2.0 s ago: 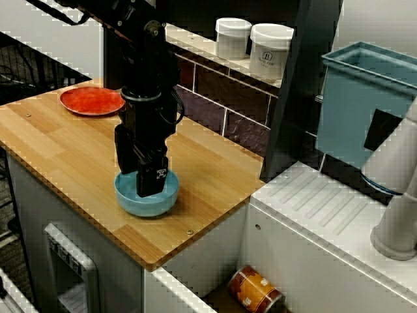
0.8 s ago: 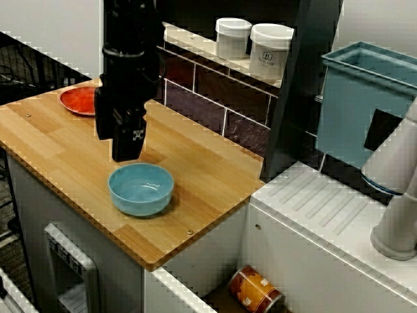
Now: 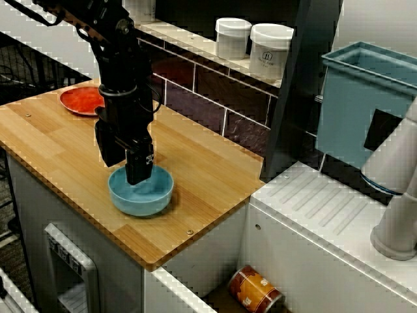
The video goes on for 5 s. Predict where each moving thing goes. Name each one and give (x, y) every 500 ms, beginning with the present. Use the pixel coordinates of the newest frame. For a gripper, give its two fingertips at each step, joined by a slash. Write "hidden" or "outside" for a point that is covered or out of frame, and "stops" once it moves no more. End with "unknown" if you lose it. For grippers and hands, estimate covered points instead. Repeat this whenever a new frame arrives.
blue bowl: (141, 190) (138, 189) (125, 187) (105, 171) (85, 150) (67, 131) (45, 119) (32, 116) (38, 121) stops
black robot gripper: (139, 181)/(115, 163) (132, 184)/(112, 167) (115, 181)/(103, 170) (92, 164)/(84, 155) (73, 146)/(65, 138) (55, 130)/(48, 123) (34, 118)/(27, 112) (25, 114)/(16, 107) (40, 112)/(21, 104) (29, 106)/(10, 101) (11, 93)/(0, 89)

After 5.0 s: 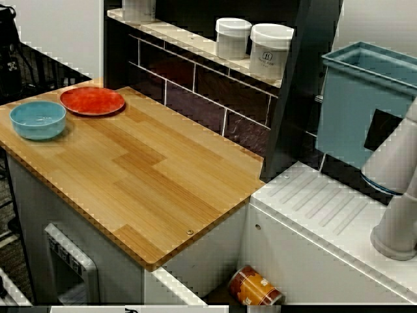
blue bowl: (38, 121) (38, 121) (39, 122) (53, 134) (77, 152) (101, 169) (116, 179) (117, 181) (120, 182) (124, 182) (128, 183)
black robot gripper: (11, 93)/(0, 89) (15, 99)/(0, 94) (20, 108)/(4, 103) (36, 124)/(20, 119) (63, 136)/(44, 129) (90, 146)/(70, 138) (99, 151)/(80, 140) (78, 148)/(68, 134) (70, 157)/(64, 140) (82, 186)/(72, 164) (93, 214)/(80, 188)

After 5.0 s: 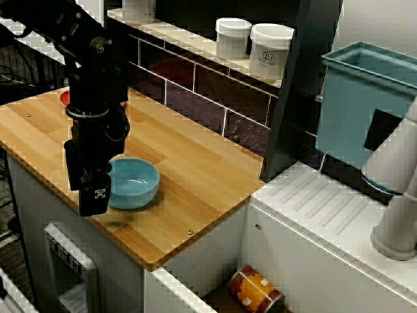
blue bowl: (128, 183) (148, 177) (168, 172) (177, 170) (178, 170) (178, 170) (178, 170) (176, 169) (166, 167) (145, 161) (118, 149)
black robot gripper: (93, 214)/(80, 188) (119, 208)/(102, 187) (144, 201)/(124, 185) (151, 187)/(129, 173) (148, 164)/(127, 152) (155, 144)/(133, 135) (178, 155)/(155, 143) (173, 158)/(151, 145) (155, 154)/(134, 140) (131, 145)/(112, 132) (101, 127)/(81, 118)

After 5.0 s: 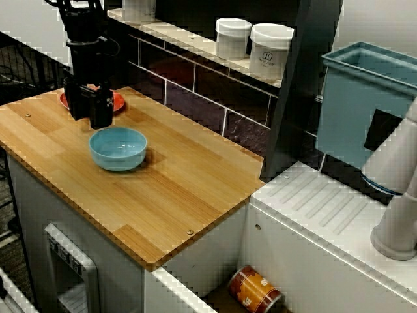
blue bowl: (118, 149) (118, 149) (118, 149) (118, 149) (118, 149) (113, 148) (87, 143) (61, 139) (55, 138) stops
black robot gripper: (101, 127)/(81, 118) (87, 125)/(69, 116) (87, 124)/(70, 117) (96, 128)/(78, 119) (101, 134)/(83, 124) (99, 138)/(81, 127) (71, 130)/(52, 121) (42, 122)/(23, 116) (37, 111)/(19, 107) (24, 111)/(6, 107) (18, 129)/(1, 122)

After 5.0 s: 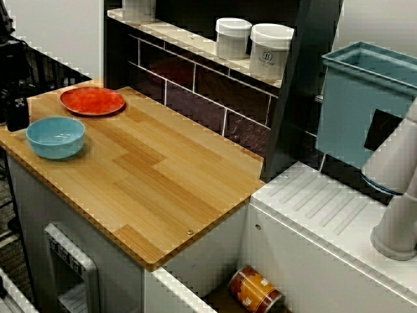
blue bowl: (55, 138) (70, 145) (94, 166) (106, 177) (118, 187) (123, 192) (123, 192) (123, 192) (124, 192) (129, 192) (141, 192)
black robot gripper: (18, 129)/(1, 122) (49, 135)/(32, 129) (79, 149)/(61, 140) (93, 155)/(73, 145) (107, 162)/(85, 150) (105, 165)/(86, 152) (95, 173)/(80, 157) (87, 190)/(75, 170) (86, 204)/(75, 181) (94, 216)/(81, 191) (111, 224)/(94, 200)

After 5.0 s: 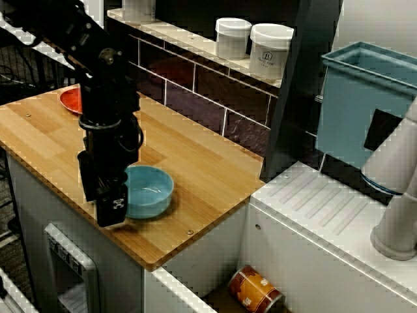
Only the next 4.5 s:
blue bowl: (141, 192) (168, 182) (176, 176) (183, 171) (184, 170) (184, 170) (184, 170) (181, 169) (164, 169) (139, 162)
black robot gripper: (111, 224)/(94, 200) (143, 208)/(123, 186) (152, 194)/(131, 174) (161, 180)/(139, 163) (169, 159)/(146, 146) (177, 159)/(154, 146) (180, 168)/(157, 154) (170, 170)/(148, 156) (148, 170)/(128, 155) (127, 155)/(109, 140)

